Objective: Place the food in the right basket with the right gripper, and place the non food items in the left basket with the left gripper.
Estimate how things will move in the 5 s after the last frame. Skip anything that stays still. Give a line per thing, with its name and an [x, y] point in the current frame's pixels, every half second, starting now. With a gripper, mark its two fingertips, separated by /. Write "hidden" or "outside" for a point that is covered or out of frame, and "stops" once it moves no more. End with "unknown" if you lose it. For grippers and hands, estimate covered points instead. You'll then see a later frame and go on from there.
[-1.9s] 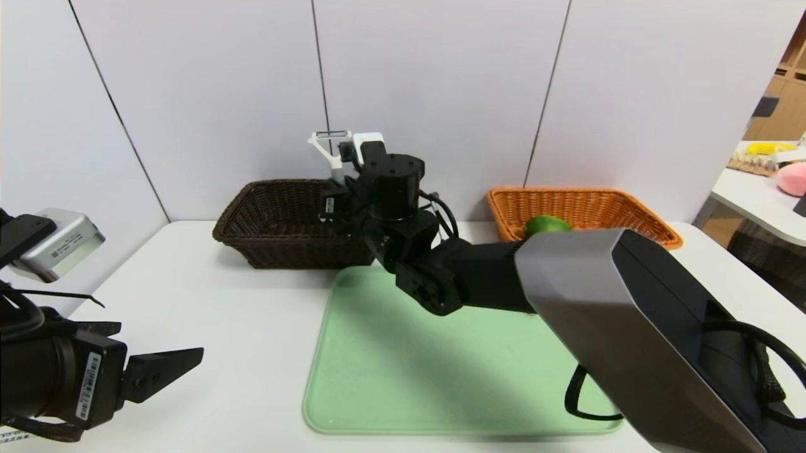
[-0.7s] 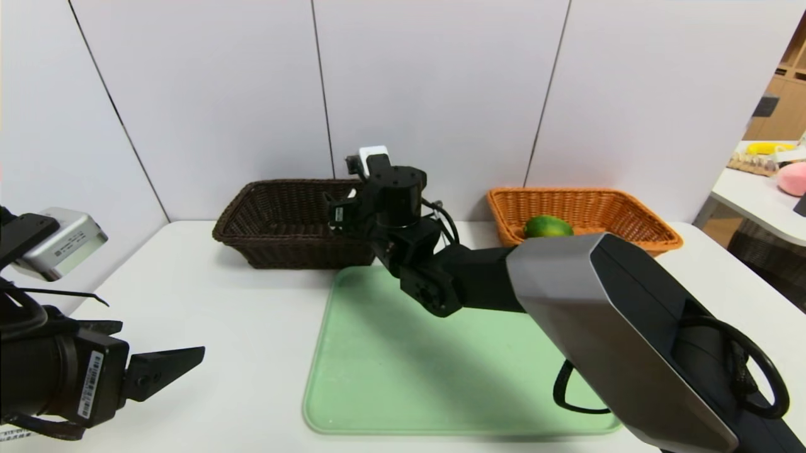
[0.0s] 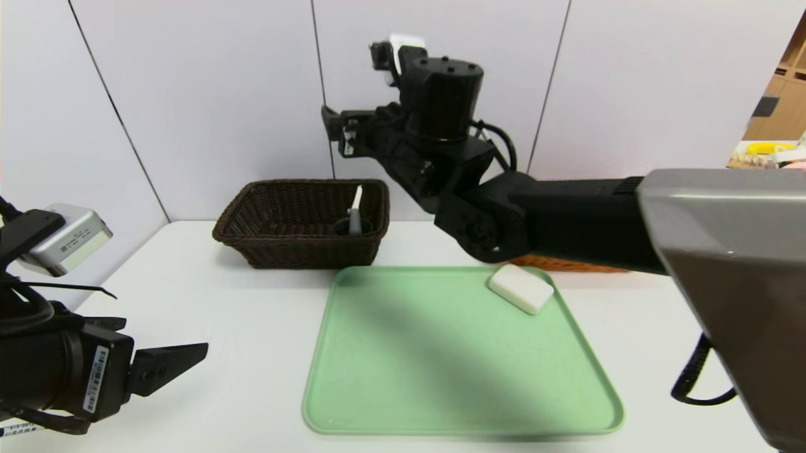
robot's left gripper: [122, 321]/[202, 342] [130, 310]/[210, 328] [129, 304]/[209, 323] [127, 288]/[208, 306] [125, 284]/[206, 301] [126, 286]/[207, 304] [124, 288]/[205, 306] [128, 287]/[208, 306] [148, 278]/[224, 297] [164, 279]/[237, 302] [164, 288]/[236, 315]
robot's right gripper: [326, 114]/[386, 113] [358, 19]/[433, 33] [450, 1]/[529, 10] [569, 109]/[650, 103] [655, 253]/[740, 238] [622, 290]/[693, 291] [576, 307]/[638, 299] [567, 335]/[624, 316] [564, 344]/[616, 320] [566, 345]/[618, 323] [550, 325]/[600, 301]

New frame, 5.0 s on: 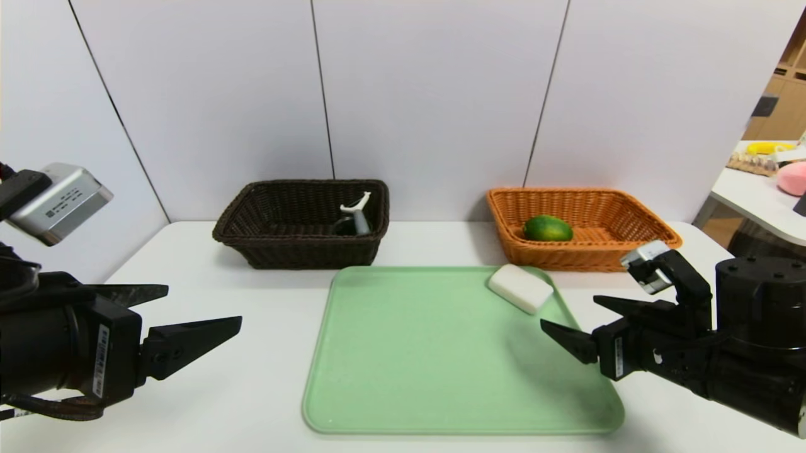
white soap bar: [520, 288] [520, 288] [520, 288] [520, 288] [520, 288] [520, 288] [517, 290] [508, 294] stops
robot's left gripper: [164, 288]/[236, 315] [160, 291]/[232, 320] [159, 298]/[228, 331] [163, 301]/[230, 336] [169, 303]/[235, 339] [169, 305]/[235, 341] [171, 305]/[237, 341] [170, 306]/[236, 341] [169, 306]/[236, 341] [170, 310]/[236, 349] [168, 315]/[234, 358]
robot's right gripper: [550, 325]/[600, 301] [537, 324]/[586, 294] [529, 315]/[576, 287] [518, 306]/[563, 278] [517, 309]/[560, 281] [516, 304]/[559, 278] [505, 312]/[547, 285] [486, 320]/[527, 291] [492, 306]/[537, 280] [480, 307]/[530, 278] [495, 287]/[549, 258]

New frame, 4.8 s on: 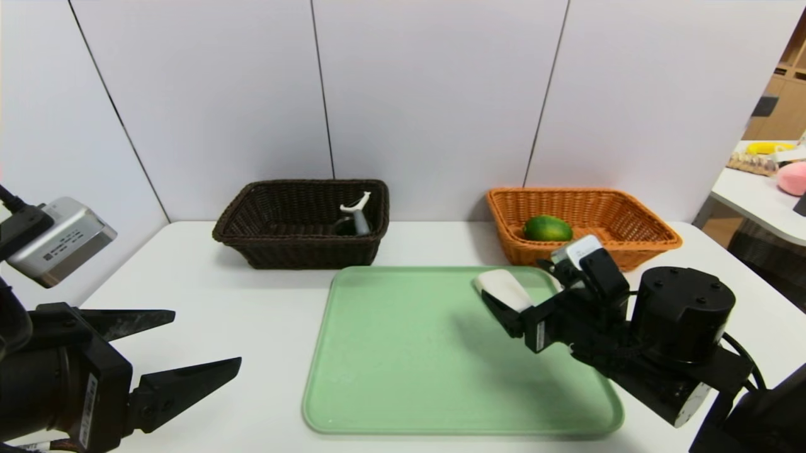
robot's left gripper: [171, 315]/[236, 356] [157, 321]/[222, 366] [136, 313]/[206, 358] [135, 314]/[206, 358] [142, 313]/[212, 356] [147, 313]/[217, 356] [144, 312]/[214, 355] [144, 312]/[214, 354] [146, 311]/[216, 353] [151, 304]/[221, 344] [153, 303]/[223, 343]
robot's right gripper: [487, 297]/[539, 267] [506, 235]/[567, 210] [506, 195]/[568, 171] [517, 224]/[573, 200] [493, 233]/[551, 219] [476, 269]/[534, 254] [476, 283]/[532, 270] [479, 289]/[535, 278] [478, 296]/[534, 284] stops

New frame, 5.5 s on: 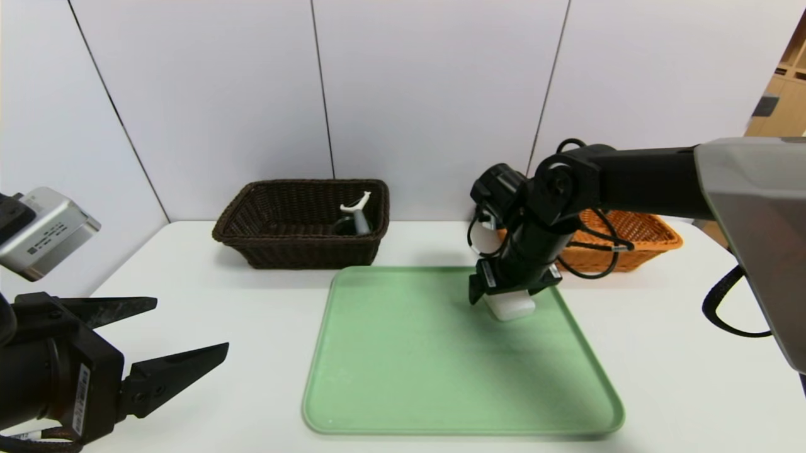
white soap bar: [505, 294] [505, 294] [505, 294] [505, 294] [505, 294] [504, 294] [491, 293] [448, 250] [395, 189] [368, 170] [362, 184]
robot's right gripper: [476, 302]/[530, 290] [478, 302]/[532, 290] [478, 303]/[531, 291] [478, 304]/[531, 292] [488, 302]/[521, 295] [488, 303]/[517, 296] [473, 299]/[504, 291] [437, 273]/[468, 262] [378, 189]/[411, 180] [352, 174]/[384, 168] [345, 186]/[374, 181]

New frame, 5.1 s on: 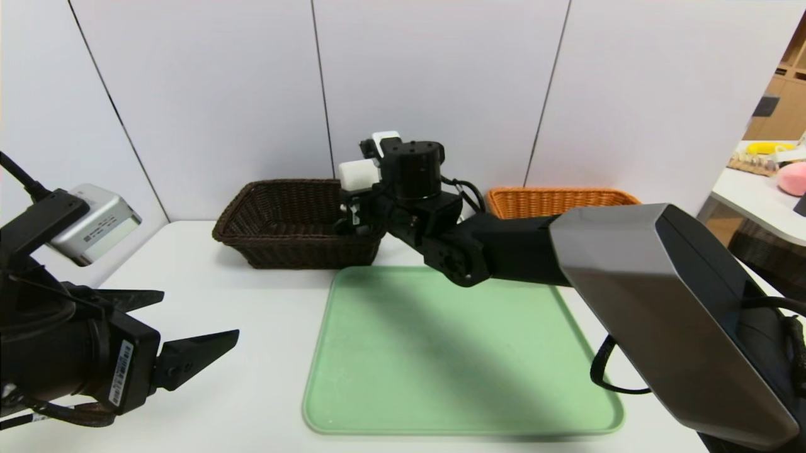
white and gray peeler: [359, 218] [359, 218] [352, 218] [344, 219] [338, 219] stops
white soap bar: [361, 186] [357, 198] [341, 209] [324, 221] [310, 230] stops
robot's left gripper: [159, 295]/[233, 328] [158, 293]/[232, 326] [159, 290]/[233, 323] [158, 275]/[234, 306] [152, 270]/[229, 301] [137, 272]/[215, 304] [54, 286]/[145, 310] outside/[61, 307] outside outside outside
robot's right gripper: [345, 190]/[374, 184] [341, 200]/[369, 194] [336, 198]/[377, 190] [319, 141]/[377, 132] [397, 25]/[478, 24] [672, 197]/[750, 171] [785, 383]/outside outside outside stops

